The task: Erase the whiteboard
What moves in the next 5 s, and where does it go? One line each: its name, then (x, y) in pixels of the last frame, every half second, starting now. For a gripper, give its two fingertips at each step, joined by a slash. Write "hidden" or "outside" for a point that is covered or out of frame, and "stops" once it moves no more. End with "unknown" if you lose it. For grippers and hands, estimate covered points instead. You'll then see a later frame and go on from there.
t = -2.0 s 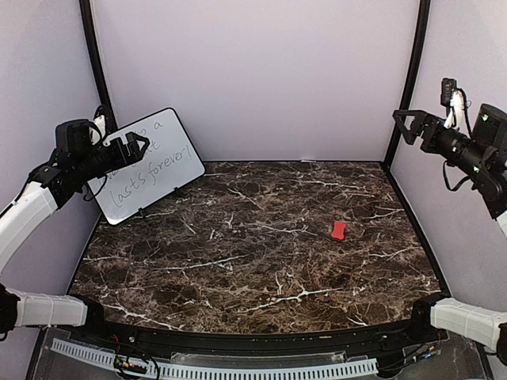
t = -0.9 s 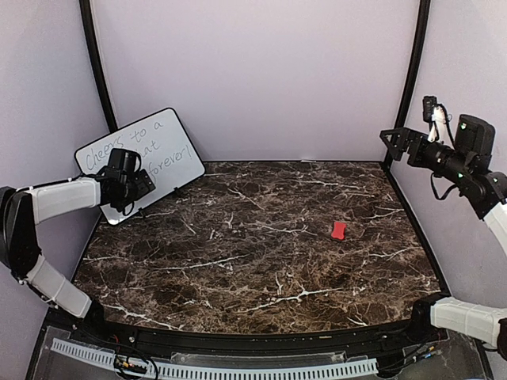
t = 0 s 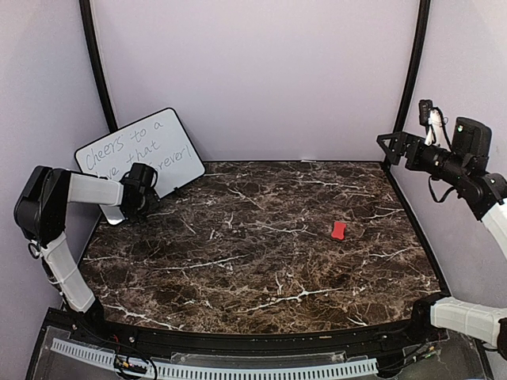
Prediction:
whiteboard with handwriting: (141, 165) (141, 165) (141, 165) (141, 165) (141, 165) (141, 165) (141, 165) (145, 165) (152, 165) (164, 166) (182, 168)
robot's left gripper: (134, 215)/(154, 203) (136, 216)/(153, 206) (136, 216)/(150, 207) (138, 215)/(148, 209) (139, 215)/(146, 211) (140, 214)/(142, 213) (141, 214)/(143, 213) (146, 215)/(148, 214) (153, 217)/(155, 216) (163, 218)/(166, 217) (176, 221)/(179, 220)
robot's right gripper: (379, 138)/(401, 142) (377, 141)/(399, 145) (376, 143)/(397, 147) (375, 143)/(396, 147) (374, 145)/(394, 148) (374, 145)/(393, 149) (372, 146)/(392, 150) (371, 147)/(390, 151) (370, 149)/(389, 153) (370, 151)/(388, 156) (369, 152)/(388, 157)

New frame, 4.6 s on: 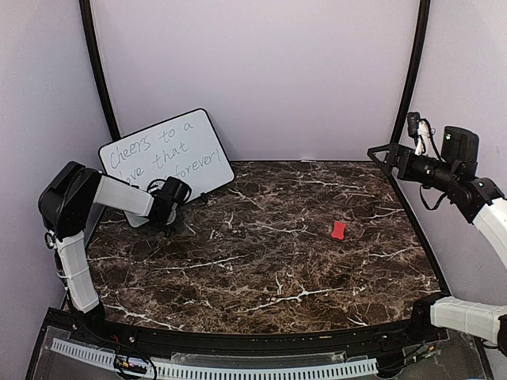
whiteboard with handwriting: (167, 166) (185, 168) (198, 170) (210, 173) (223, 176) (236, 180) stops
robot's left gripper: (166, 219)/(168, 218) (179, 222)/(181, 221) (188, 225)/(191, 224) (202, 231)/(205, 230) (212, 234)/(215, 234) (225, 240)/(228, 239) (231, 243)/(244, 239) (230, 250)/(252, 246) (227, 237)/(250, 233) stops
robot's right gripper: (370, 151)/(389, 156) (369, 154)/(388, 159) (368, 160)/(389, 166) (356, 181)/(380, 186) (354, 196)/(382, 202) (356, 201)/(384, 208) (341, 217)/(369, 223) (333, 224)/(359, 229) (332, 225)/(353, 229) (331, 227)/(348, 230) (330, 227)/(345, 230)

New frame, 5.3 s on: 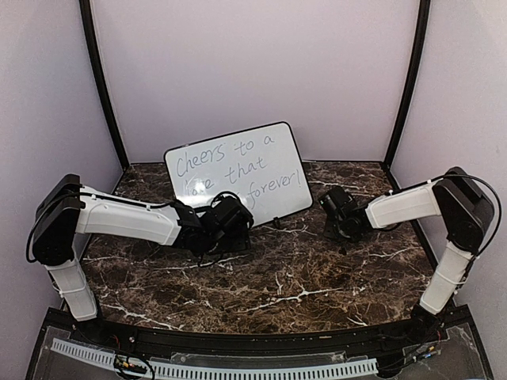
red and black eraser: hidden hidden hidden (330, 179) (314, 172) (299, 179) (292, 183) (288, 184) (284, 186) (280, 174) (274, 151)
robot's left gripper: (224, 240)/(247, 237) (224, 240)/(247, 237) (224, 239)/(246, 236) (191, 197)/(221, 191) (141, 162)/(170, 154) (145, 161)/(166, 154) (158, 153)/(172, 149) (165, 155)/(174, 151) stops
robot's right gripper: (332, 228)/(344, 231) (333, 229)/(343, 231) (333, 223)/(341, 224) (332, 172)/(339, 171) (309, 177)/(313, 174) (299, 182)/(302, 178) (292, 185)/(295, 182) (287, 186)/(290, 182) (285, 190)/(288, 187) (278, 167)/(282, 167) (275, 150)/(278, 151)

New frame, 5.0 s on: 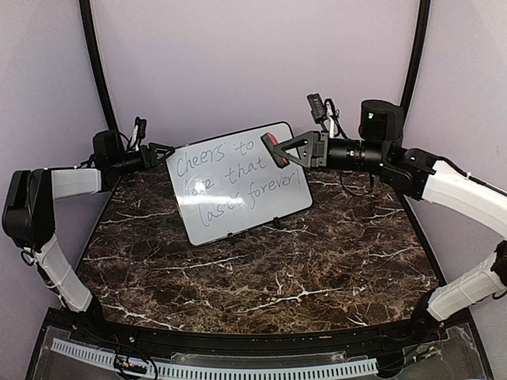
red and black eraser: (274, 150) (273, 146) (269, 157) (270, 178) (269, 182) (268, 184) (268, 185) (268, 174) (265, 133) (263, 126) (247, 146)
robot's left gripper: (168, 152)/(174, 150) (168, 152)/(174, 150) (168, 152)/(174, 150) (170, 153)/(173, 152) (173, 148)/(177, 146) (178, 153)/(181, 151) (179, 150)/(181, 149) (181, 151)/(181, 151) (184, 149)/(184, 149) (184, 150)/(184, 150) (184, 153)/(185, 153)
robot's right gripper: (274, 149)/(277, 150) (273, 144)/(275, 146) (270, 160)/(274, 161) (269, 178)/(274, 178) (268, 182)/(273, 182) (267, 183)/(272, 183) (267, 186)/(272, 186) (268, 173)/(272, 173) (264, 129)/(266, 132) (266, 121)/(267, 125) (249, 141)/(251, 143)

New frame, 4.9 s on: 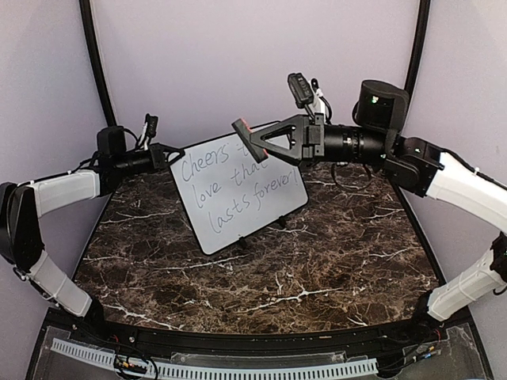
whiteboard with handwriting: (239, 184) (242, 186) (242, 189) (238, 193) (238, 194) (240, 196) stops
red and black eraser: (250, 140) (236, 180) (233, 193) (226, 191) (209, 190) (201, 189) (199, 195) (210, 213) (197, 199) (196, 195) (198, 194)
robot's left gripper: (184, 153)/(184, 153) (187, 164)/(187, 163) (185, 165)/(185, 165) (184, 175)/(184, 175) (185, 177)/(185, 177) (187, 179)/(187, 178) stops
robot's right gripper: (251, 136)/(252, 139) (232, 197)/(237, 195) (230, 184)/(235, 181) (226, 192)/(231, 189) (207, 190)/(212, 186) (199, 190)/(204, 186) (198, 198)/(204, 193) (209, 216)/(214, 211) (195, 200)/(201, 196) (208, 223)/(213, 218) (198, 194)/(204, 190)

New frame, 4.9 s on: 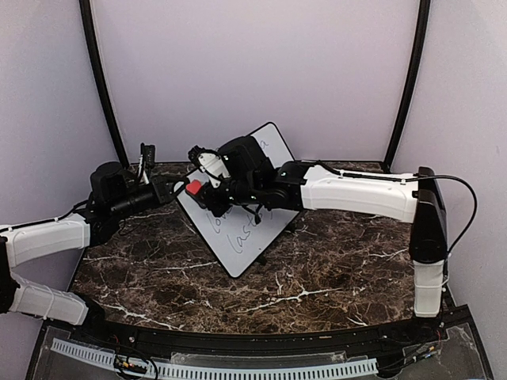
red and black eraser: (196, 192) (210, 203) (203, 182) (204, 184) (205, 185) (208, 192) (213, 204) (217, 185) (223, 195) (222, 193) (226, 198)
robot's right gripper: (198, 194)/(203, 190) (211, 205)/(216, 200) (203, 184)/(208, 181) (216, 201)/(221, 197) (211, 194)/(216, 191) (206, 201)/(211, 197) (213, 202)/(218, 198) (219, 191)/(224, 187) (224, 198)/(229, 195) (213, 180)/(218, 177) (225, 198)/(229, 195)

